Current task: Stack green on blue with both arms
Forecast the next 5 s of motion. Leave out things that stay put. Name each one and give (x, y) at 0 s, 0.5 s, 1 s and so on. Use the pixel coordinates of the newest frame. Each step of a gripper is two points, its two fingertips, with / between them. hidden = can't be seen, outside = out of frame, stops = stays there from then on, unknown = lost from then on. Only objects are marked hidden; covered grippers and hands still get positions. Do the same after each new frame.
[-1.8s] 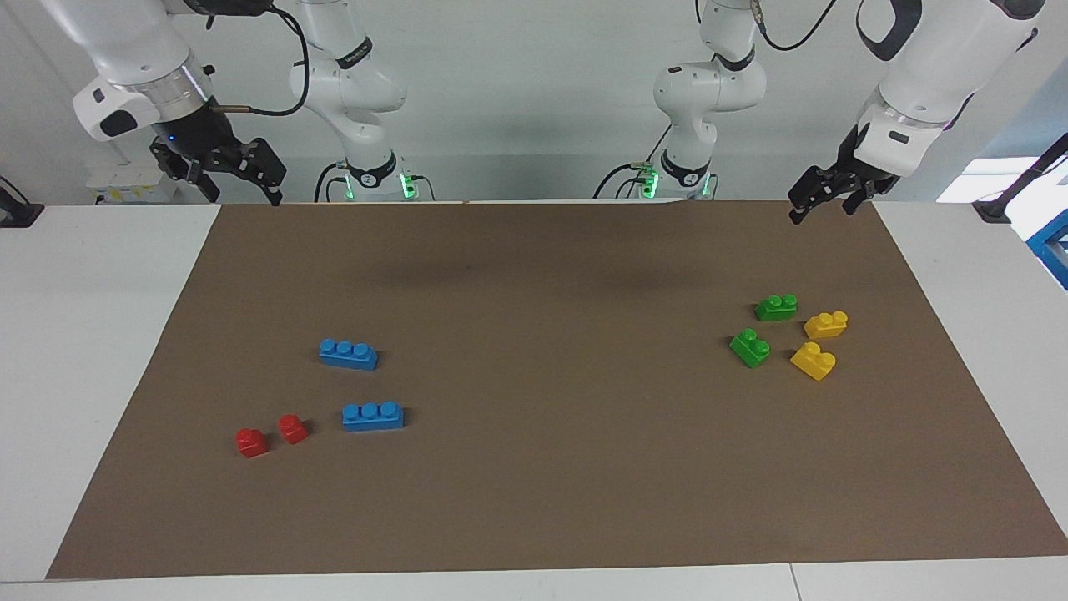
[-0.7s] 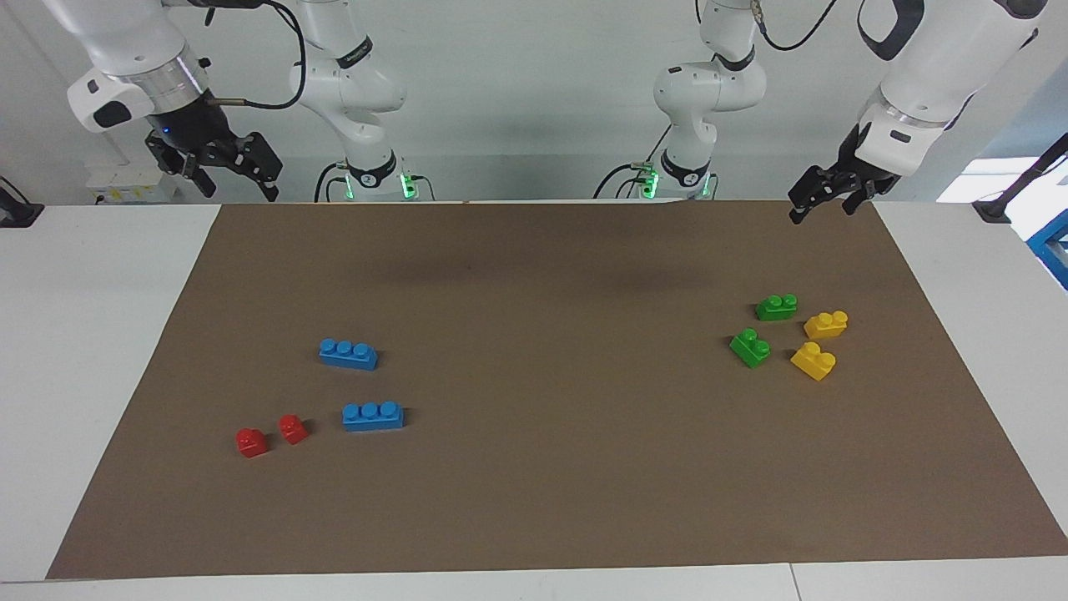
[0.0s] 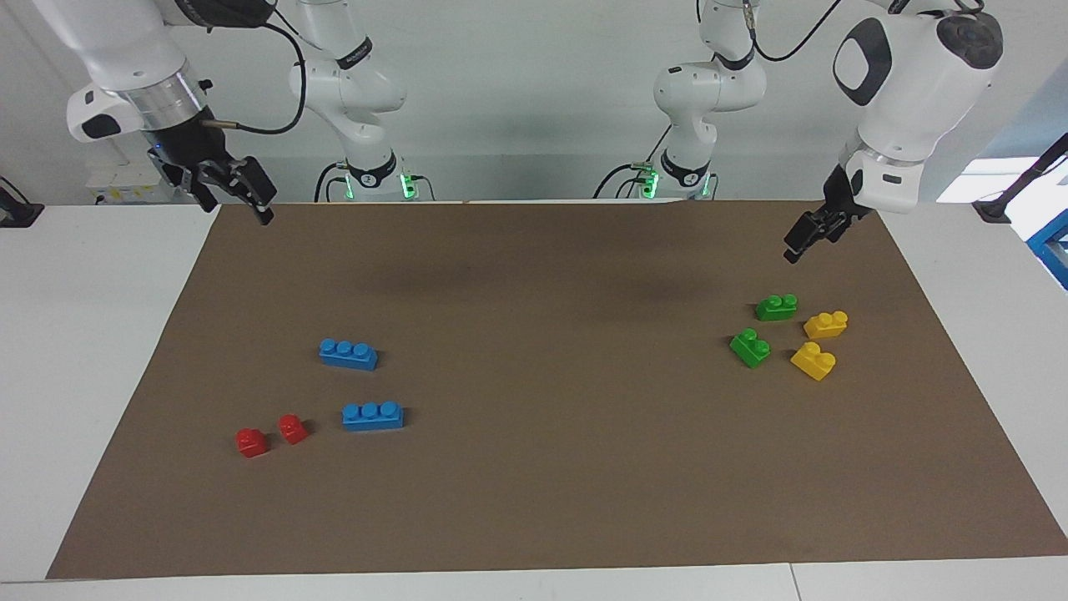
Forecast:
green brick: (749, 347) (749, 347) (749, 347) (749, 347) (749, 347) (749, 347) (751, 350) (742, 339) (720, 326) (690, 316) (688, 306)
robot's left gripper: (793, 260)/(829, 240) (774, 315)/(792, 285) (768, 360)/(780, 329) (752, 367)/(767, 338) (748, 367)/(767, 339) (749, 365)/(759, 351) (752, 365)/(759, 355) (767, 365)/(769, 352) (730, 341)/(725, 326) (701, 332)/(696, 317) (700, 321)/(694, 306)
robot's right gripper: (213, 210)/(265, 222) (265, 269)/(292, 296) (312, 312)/(317, 352) (319, 361)/(319, 403) (325, 385)/(324, 427) (345, 387)/(344, 429) (357, 380)/(357, 422) (358, 385)/(358, 427) (359, 394)/(359, 436) (357, 401)/(355, 443) (356, 405)/(353, 447)

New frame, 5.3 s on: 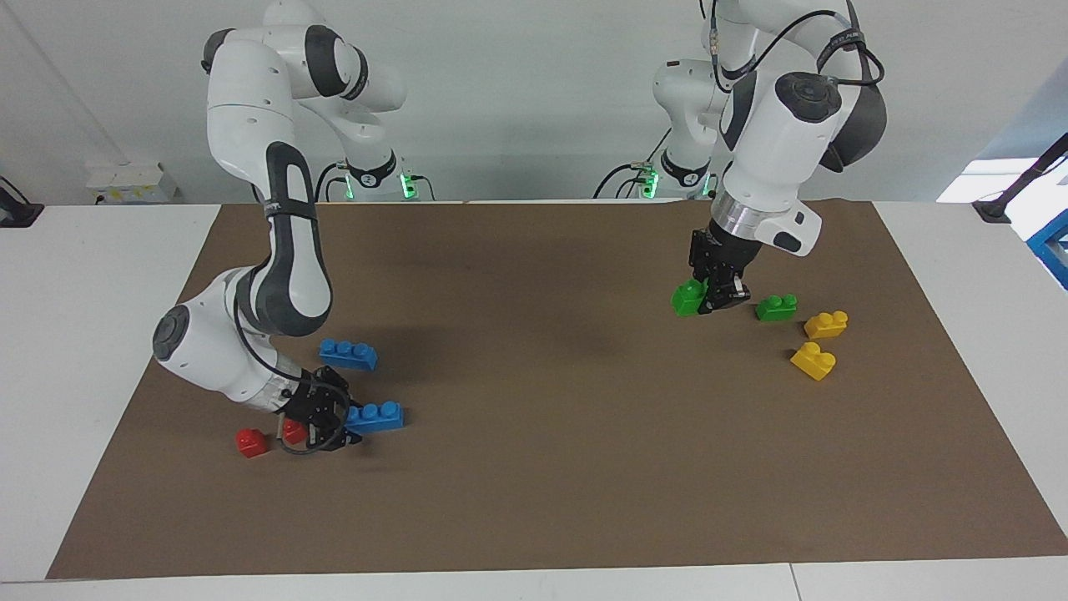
long blue brick: (374, 417) (380, 415) (422, 390) (516, 352) (554, 352) (553, 352) (550, 355) stops
green brick: (691, 297) (685, 306) (670, 315) (650, 313) (628, 311) (590, 316) (570, 324) (559, 332) (557, 338) stops
robot's left gripper: (706, 311)/(697, 296) (703, 318)/(694, 302) (689, 330)/(680, 314) (668, 327)/(661, 310) (647, 324)/(640, 308) (597, 331)/(594, 316) (580, 335)/(579, 321) (567, 347)/(566, 333) (567, 353)/(566, 339) (564, 355)/(563, 341) (563, 361)/(563, 348)
robot's right gripper: (359, 412)/(357, 441) (360, 418)/(361, 434) (401, 389)/(401, 407) (508, 347)/(507, 365) (544, 351)/(544, 366) (536, 350)/(538, 364) stops

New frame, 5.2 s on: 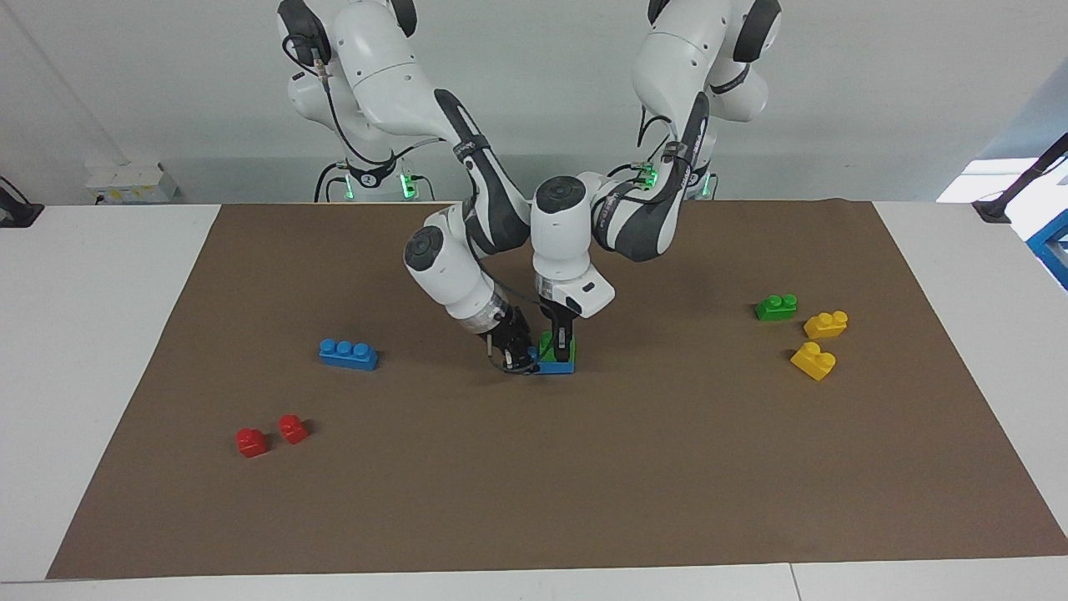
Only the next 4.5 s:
robot's left gripper: (563, 362)/(563, 348) (567, 370)/(567, 337) (600, 345)/(600, 308) (680, 338)/(685, 298) (769, 330)/(792, 297) (802, 268)/(850, 254) (797, 227)/(849, 218) stops
robot's right gripper: (536, 357)/(536, 371) (532, 355)/(533, 378) (528, 348)/(528, 386) (475, 353)/(476, 394) (376, 350)/(398, 379) (306, 331)/(346, 345) (280, 256)/(336, 258) (261, 230)/(320, 229) (252, 224)/(312, 224) (252, 223)/(312, 224)

